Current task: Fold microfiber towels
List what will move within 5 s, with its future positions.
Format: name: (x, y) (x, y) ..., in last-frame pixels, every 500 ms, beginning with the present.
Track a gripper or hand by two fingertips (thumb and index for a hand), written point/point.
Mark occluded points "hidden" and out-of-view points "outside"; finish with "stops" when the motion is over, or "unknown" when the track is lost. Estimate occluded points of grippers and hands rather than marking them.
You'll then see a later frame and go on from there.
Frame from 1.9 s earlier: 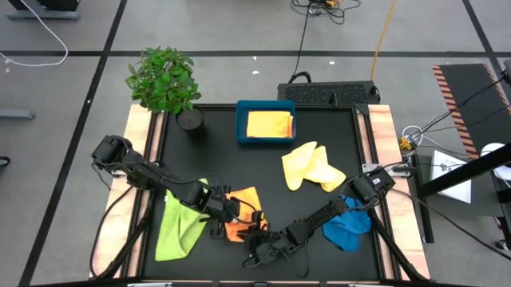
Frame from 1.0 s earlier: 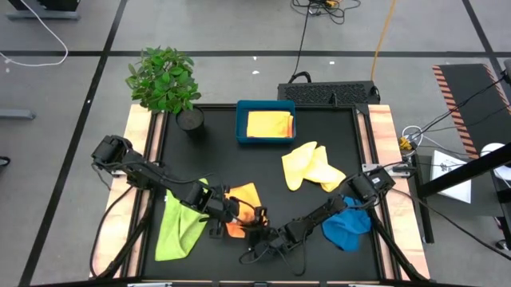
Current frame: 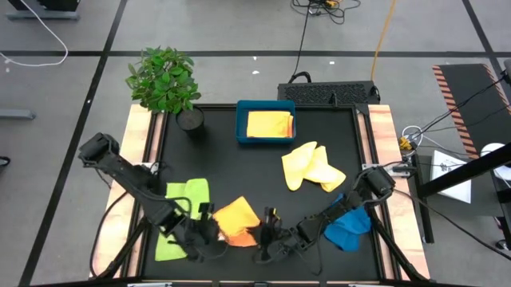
orange microfiber towel: (238, 222) (239, 221) (240, 220) (240, 219) (240, 219) (240, 220) (240, 221) (241, 219) (244, 195) (249, 174) (253, 161)
left gripper: (223, 237)/(220, 228) (224, 231)/(223, 223) (226, 225)/(225, 217) (225, 223)/(226, 217) (225, 222)/(226, 218) (224, 223)/(225, 219) (222, 224)/(223, 221) (220, 217)/(221, 214) (219, 184)/(220, 180) (223, 165)/(224, 162) (231, 167)/(231, 164)
right gripper: (247, 231)/(247, 228) (245, 234)/(245, 226) (244, 237)/(244, 224) (239, 239)/(240, 224) (237, 237)/(238, 224) (237, 236)/(238, 227) (238, 235)/(238, 233) (250, 227)/(250, 225) (259, 194)/(259, 192) (264, 172)/(264, 170) (266, 166)/(266, 162)

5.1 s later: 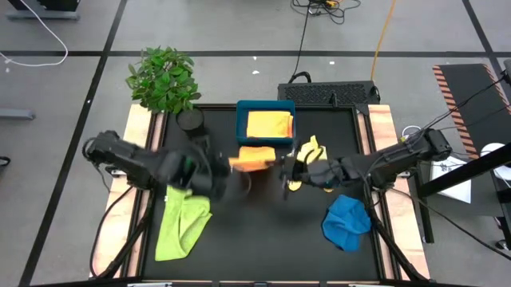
orange microfiber towel: (254, 159) (245, 191) (236, 224) (236, 211) stops
left gripper: (232, 167)/(232, 164) (228, 199)/(228, 196) (224, 230)/(224, 227) (236, 188)/(236, 185) (233, 188)/(232, 184) (229, 188)/(229, 183) (226, 187)/(226, 183) (229, 185)/(229, 181) (233, 182)/(233, 179) (242, 184)/(242, 181) (255, 198)/(255, 195)
right gripper: (266, 164)/(266, 161) (267, 200)/(266, 197) (267, 237)/(267, 233) (258, 222)/(260, 216) (259, 214)/(261, 208) (260, 206)/(261, 199) (260, 198)/(261, 191) (263, 191)/(264, 184) (266, 185)/(267, 178) (269, 183)/(270, 177) (272, 190)/(272, 184)

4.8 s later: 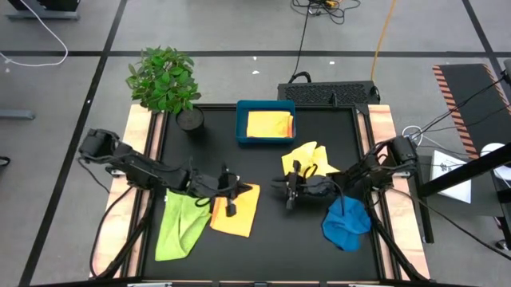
left gripper: (252, 189)/(252, 187) (258, 208)/(258, 205) (262, 216)/(262, 212) (256, 220)/(258, 208) (245, 232)/(247, 219) (239, 238)/(241, 227) (238, 237)/(241, 228) (238, 236)/(240, 229) (237, 234)/(239, 230) (240, 224)/(241, 221) (242, 213)/(243, 210)
right gripper: (271, 186)/(272, 180) (272, 195)/(272, 188) (272, 195)/(272, 188) (272, 195)/(272, 188) (272, 195)/(272, 188) (272, 195)/(272, 188) (272, 197)/(271, 190) (272, 200)/(271, 194) (272, 204)/(271, 198) (269, 212)/(267, 201) (265, 217)/(263, 203)

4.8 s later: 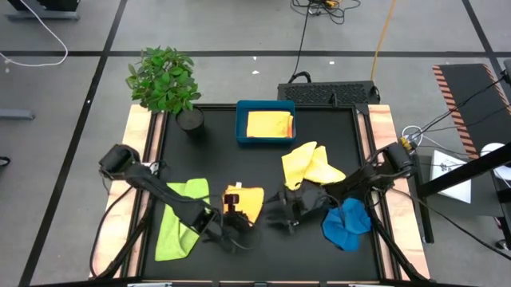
orange microfiber towel: (243, 204) (245, 205) (248, 206) (260, 173) (272, 140) (272, 128) (272, 121) (271, 118) (270, 114) stops
left gripper: (242, 214)/(243, 211) (242, 212)/(243, 209) (242, 210)/(243, 206) (251, 178)/(251, 175) (260, 147)/(259, 143) (261, 121)/(259, 118) (260, 107)/(259, 104) (259, 100)/(257, 97) (257, 93)/(255, 90) (257, 89)/(256, 87) (259, 88)/(257, 86)
right gripper: (266, 218)/(263, 203) (264, 215)/(261, 203) (262, 211)/(259, 204) (274, 177)/(273, 171) (287, 143)/(286, 139) (289, 127)/(288, 123) (289, 117)/(288, 113) (287, 110)/(286, 107) (286, 104)/(285, 101) (286, 100)/(285, 97) (288, 97)/(287, 94)
hand on the left: outside outside outside outside outside outside outside outside (219, 275)/(216, 265) (219, 271)/(217, 260) (219, 264)/(217, 253)

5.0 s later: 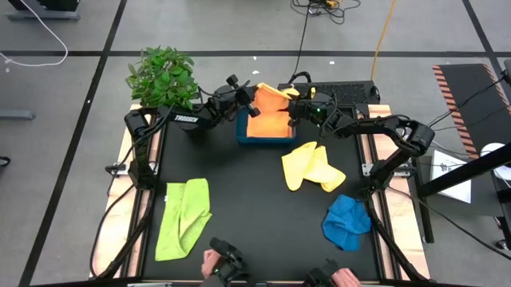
orange microfiber towel: (269, 112) (269, 116) (269, 120) (268, 124) stops
left gripper: (259, 88)/(257, 86) (257, 99)/(255, 96) (255, 110)/(254, 107) (253, 121)/(252, 117) (253, 133)/(252, 127) (254, 139)/(252, 130) (256, 139)/(254, 131) (253, 135)/(252, 127) (252, 131)/(250, 124) (258, 128)/(256, 123) (258, 130)/(257, 125)
right gripper: (288, 97)/(287, 94) (287, 109)/(287, 103) (286, 121)/(287, 111) (284, 132)/(286, 120) (279, 139)/(282, 129) (284, 137)/(283, 129) (283, 133)/(283, 124) stops

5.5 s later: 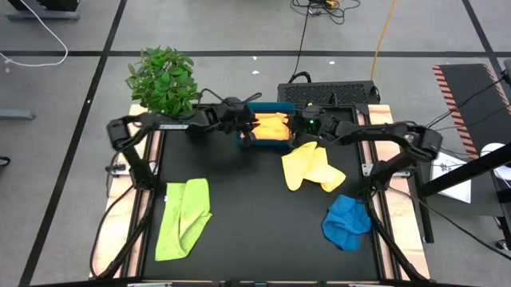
yellow microfiber towel: (311, 167) (311, 167) (311, 167) (311, 167) (311, 167) (311, 167) (311, 167) (311, 167) (308, 170) (298, 175) (289, 180)
left gripper: (260, 124)/(259, 119) (252, 164)/(251, 161) (230, 184)/(235, 180) (228, 173)/(234, 169) (229, 168)/(234, 164) (234, 171)/(238, 168) (237, 175)/(241, 172) (240, 180)/(244, 177) (245, 183)/(248, 180) (253, 180)/(256, 176) (261, 177)/(264, 173)
right gripper: (283, 124)/(286, 117) (294, 155)/(295, 143) (303, 179)/(304, 173) (302, 176)/(303, 170) (300, 176)/(301, 171) (298, 180)/(299, 177) (295, 187)/(296, 180) (292, 191)/(293, 182) (286, 186)/(287, 180) (278, 178)/(278, 173) (270, 169)/(269, 166)

